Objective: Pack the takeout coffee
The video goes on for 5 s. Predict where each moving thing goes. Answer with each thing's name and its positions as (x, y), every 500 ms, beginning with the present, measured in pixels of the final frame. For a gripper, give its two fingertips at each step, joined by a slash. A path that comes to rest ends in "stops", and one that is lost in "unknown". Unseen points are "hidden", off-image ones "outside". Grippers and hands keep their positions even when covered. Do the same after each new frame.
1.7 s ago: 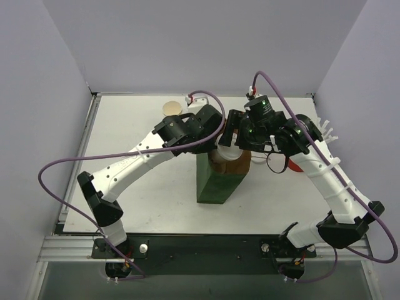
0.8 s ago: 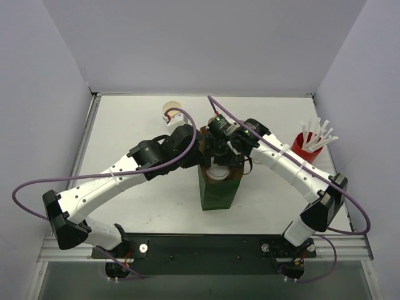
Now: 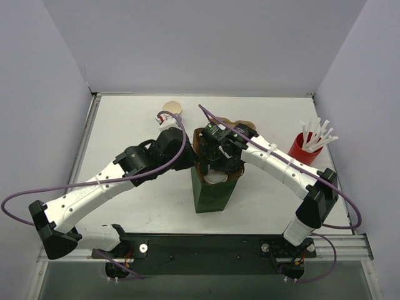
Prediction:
green paper bag: (216, 172) (214, 171) (212, 171) (208, 172) (205, 172) (202, 170) (199, 167) (199, 167) (199, 166) (199, 163) (198, 159)
robot's left gripper: (191, 159)/(197, 157) (192, 154)/(194, 154) (192, 154)/(192, 154) (182, 159)/(182, 159) (180, 158)/(180, 158) (174, 153)/(174, 153) (165, 150)/(165, 150) (168, 150)/(168, 150) stops
robot's right gripper: (205, 173)/(222, 172) (204, 173)/(221, 172) (203, 173)/(220, 172) (200, 174)/(217, 172) (198, 174)/(215, 172) (197, 173)/(214, 171) (195, 173)/(212, 171) (195, 173)/(211, 171) (193, 176)/(210, 173) (192, 182)/(208, 179) (191, 184)/(207, 181)

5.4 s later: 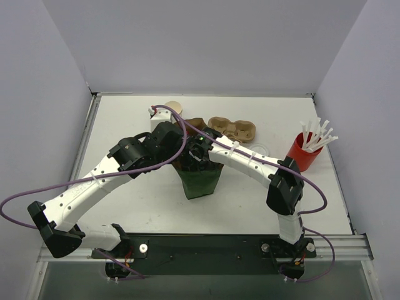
green paper bag: (198, 159) (199, 160) (197, 159) (193, 155) (188, 152) (180, 147) (172, 143) (165, 150) (165, 153) stops
white lidded coffee cup: hidden hidden (203, 153) (220, 137) (241, 140) (239, 166) (238, 192) (236, 192) stops
brown pulp bag insert tray: hidden hidden (196, 169) (191, 166) (184, 162) (174, 156) (164, 150) hidden (157, 160) (163, 160) (160, 160)
robot's left gripper: (168, 153)/(168, 153) (169, 152)/(169, 152) (170, 151)/(170, 151) (169, 146)/(169, 146) (160, 139)/(160, 139) (158, 124)/(158, 124) (153, 124)/(153, 124) (153, 130)/(153, 130) (150, 134)/(150, 134) stops
robot's right gripper: (191, 184)/(207, 181) (191, 176)/(207, 174) (199, 154)/(217, 153) (211, 142)/(230, 142) (243, 161)/(261, 163) (227, 195)/(245, 195) (227, 196)/(244, 194) (225, 194)/(244, 192) (223, 184)/(244, 182) stops

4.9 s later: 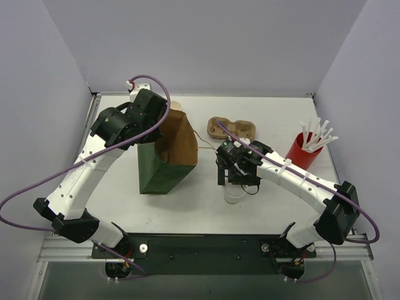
green paper bag: (167, 152) (174, 151) (172, 152) (170, 153) (171, 152) (176, 148) (191, 146) (210, 146) (214, 154) (213, 162) (212, 170)
white lidded coffee cup: (235, 189) (235, 189) (235, 188) (235, 187) (236, 176) (240, 145) (236, 136) (221, 139) (220, 149) (217, 158) (214, 167)
brown pulp bag insert tray: (159, 161) (167, 159) (165, 160) (163, 161) (164, 160) (170, 155) (183, 154) (202, 149) hidden hidden hidden
robot's left gripper: (152, 134)/(152, 134) (152, 134)/(152, 134) (153, 135)/(153, 135) (153, 135)/(153, 135) (153, 133)/(153, 133) (162, 128)/(162, 128) (184, 125)/(184, 125) (196, 123)/(196, 123) (209, 129)/(209, 129) (207, 146)/(207, 146) (200, 150)/(200, 150)
robot's right gripper: (223, 184)/(245, 184) (223, 184)/(244, 185) (224, 186)/(243, 186) (225, 186)/(242, 186) (228, 172)/(245, 174) (237, 135)/(255, 141) (235, 125)/(252, 132) (219, 130)/(235, 137) (214, 140)/(229, 147) (213, 152)/(228, 158) (205, 160)/(221, 164)

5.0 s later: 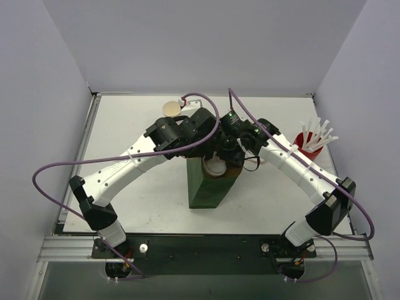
green paper bag: (212, 169) (210, 173) (209, 174) (209, 170) (209, 168) (209, 168) (207, 167) (204, 167) (203, 168) (203, 170) (202, 171)
white lidded coffee cup: (214, 167) (209, 171) (206, 175) (206, 175) (207, 175) (207, 175) (207, 175) hidden hidden hidden (200, 179)
robot's left gripper: (201, 150)/(201, 150) (191, 155)/(191, 155) (186, 159)/(187, 159) (177, 154)/(185, 152) (172, 136)/(179, 133) (180, 132)/(187, 131) (183, 129)/(183, 129) (178, 131)/(178, 131) stops
robot's right gripper: (206, 159)/(222, 164) (200, 165)/(216, 168) (196, 175)/(213, 175) (195, 178)/(212, 178) (195, 178)/(212, 178) (195, 178)/(212, 178) (195, 178)/(212, 178) (193, 181)/(210, 180) (192, 183)/(208, 182) (191, 184)/(207, 182) (189, 186)/(205, 183)

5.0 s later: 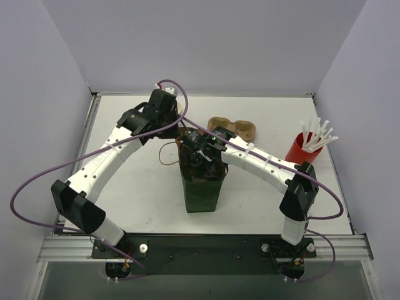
robot's left gripper: (177, 134)/(177, 134) (177, 135)/(177, 135) (177, 135)/(177, 135) (177, 135)/(177, 135) (177, 138)/(177, 138) (177, 138)/(177, 138) (176, 138)/(176, 138) (176, 138)/(176, 138) (174, 137)/(174, 137) (174, 139)/(174, 139) (170, 131)/(176, 131)

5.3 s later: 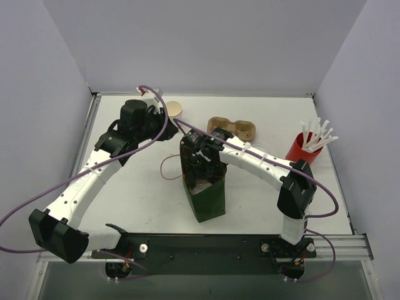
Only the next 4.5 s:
robot's left gripper: (172, 129)/(178, 129) (178, 136)/(183, 136) (179, 138)/(184, 139) (181, 141)/(182, 141) (176, 140)/(176, 140) (177, 137)/(177, 137) (174, 125)/(174, 125) (171, 126)/(178, 125) (172, 154)/(177, 153) (182, 170)/(189, 169)

